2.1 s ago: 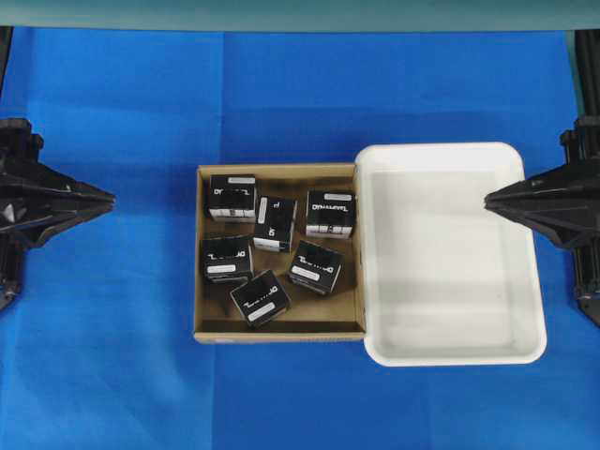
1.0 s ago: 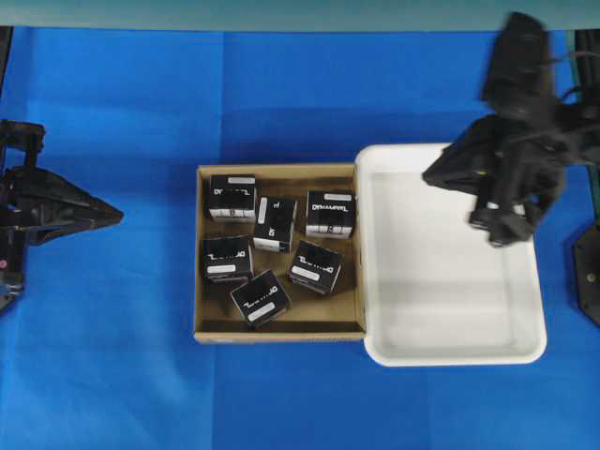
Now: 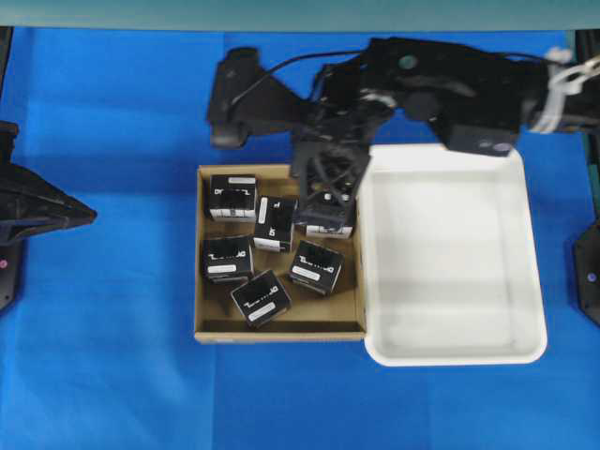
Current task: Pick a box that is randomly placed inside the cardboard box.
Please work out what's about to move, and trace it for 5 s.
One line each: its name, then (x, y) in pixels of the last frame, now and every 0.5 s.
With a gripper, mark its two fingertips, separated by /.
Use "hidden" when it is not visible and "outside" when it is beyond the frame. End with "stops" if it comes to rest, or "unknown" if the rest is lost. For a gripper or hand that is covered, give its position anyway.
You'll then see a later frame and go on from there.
small black Dynamixel box: (275, 224) (275, 224) (275, 224) (275, 224) (275, 224) (275, 224) (273, 214) (279, 187) (319, 156) (359, 126) (397, 106)
robot's left gripper: (95, 214)/(95, 214) (95, 225)/(95, 225) (105, 238)/(105, 239) (105, 239)/(105, 239) (105, 238)/(105, 238) (107, 238)/(107, 238) (111, 239)/(111, 239) (113, 238)/(113, 238) stops
robot's right gripper: (300, 180)/(301, 176) (272, 193)/(272, 180) (269, 226)/(272, 165) (267, 242)/(271, 183) (274, 247)/(278, 191) (269, 250)/(274, 194) (268, 255)/(272, 213) (263, 205)/(273, 160) (323, 170)/(330, 118) (355, 151)/(363, 96) (400, 142)/(405, 83)

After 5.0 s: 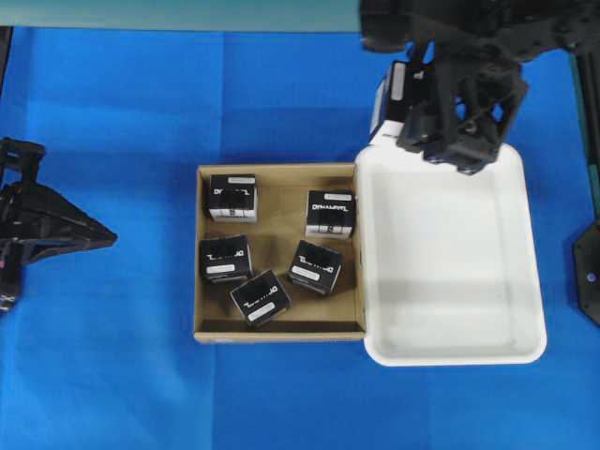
small black Dynamixel box: (399, 105) (455, 84) (450, 109) (424, 149) (405, 176) (398, 187) stops
robot's right gripper: (401, 141)/(407, 82) (454, 123)/(458, 55) (450, 142)/(455, 85) (423, 177)/(422, 128) (400, 198)/(395, 153) (400, 213)/(395, 171) (393, 215)/(391, 173) (391, 221)/(388, 164) (385, 217)/(383, 160) (360, 179)/(364, 109) (355, 215)/(353, 138)

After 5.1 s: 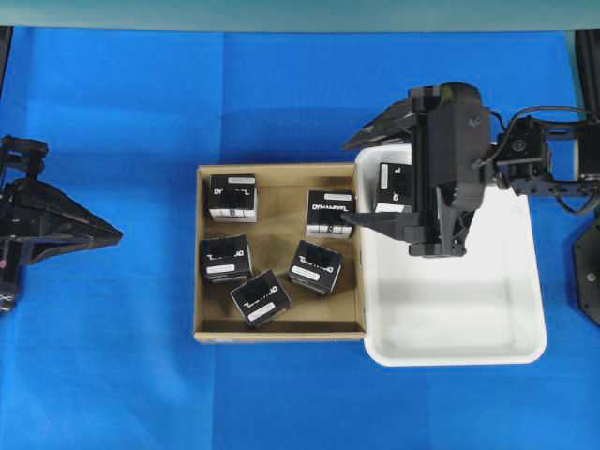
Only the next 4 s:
robot's left gripper: (121, 235)/(121, 235) (114, 229)/(114, 229) (108, 225)/(108, 225) (105, 224)/(105, 224) (97, 223)/(97, 223) (98, 223)/(98, 224) (80, 215)/(80, 215) (78, 218)/(78, 218) (78, 220)/(78, 220)
robot's right gripper: (349, 221)/(347, 143) (357, 230)/(357, 144) (370, 234)/(369, 147) (373, 239)/(371, 152) (374, 230)/(374, 145) (373, 221)/(375, 139) (381, 247)/(378, 166) (381, 248)/(378, 166) (378, 239)/(377, 158)

